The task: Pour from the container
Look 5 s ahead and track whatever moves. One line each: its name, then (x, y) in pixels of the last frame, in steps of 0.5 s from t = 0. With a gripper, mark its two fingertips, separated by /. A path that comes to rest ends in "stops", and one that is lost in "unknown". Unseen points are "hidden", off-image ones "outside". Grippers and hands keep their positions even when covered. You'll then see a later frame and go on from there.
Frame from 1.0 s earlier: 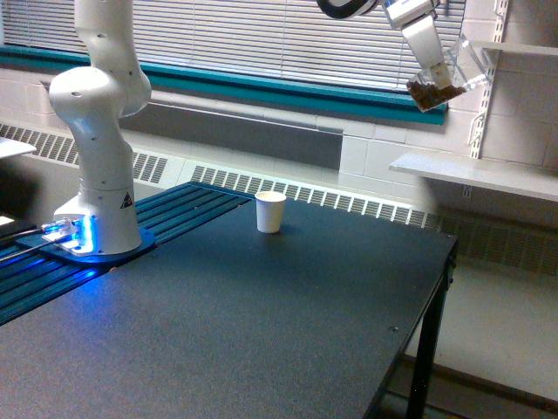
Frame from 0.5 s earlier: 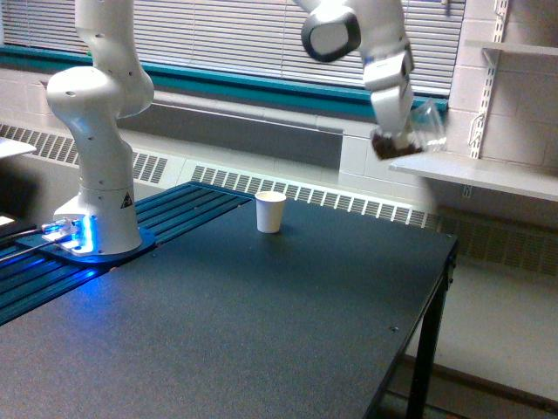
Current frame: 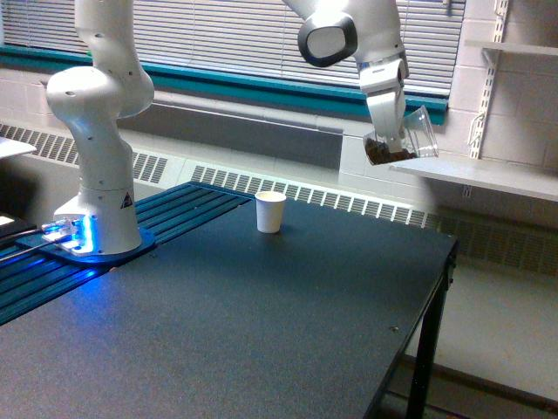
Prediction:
clear plastic cup: (402, 139) (382, 134) (359, 125) (337, 119) (314, 118) (285, 122) (260, 129) (248, 135) (242, 142) (240, 153) (242, 160)
brown almonds: (385, 154) (366, 148) (345, 139) (325, 132) (303, 130) (275, 134) (248, 140) (236, 144) (231, 151) (230, 160) (235, 168)
gripper: (397, 149)/(397, 147) (379, 142)/(379, 141) (355, 131)/(355, 131) (334, 126)/(334, 126) (313, 123)/(313, 122) (283, 128)/(283, 127) (257, 134)/(257, 134) (245, 140)/(246, 140) (239, 147)/(240, 146) (237, 156)/(238, 155) (236, 164)/(238, 163)

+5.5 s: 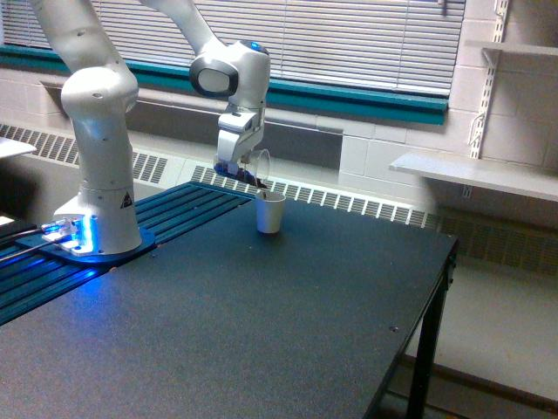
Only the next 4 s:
brown almonds: (240, 175) (242, 178) (244, 181) (243, 181) (242, 180) (250, 183) hidden hidden hidden

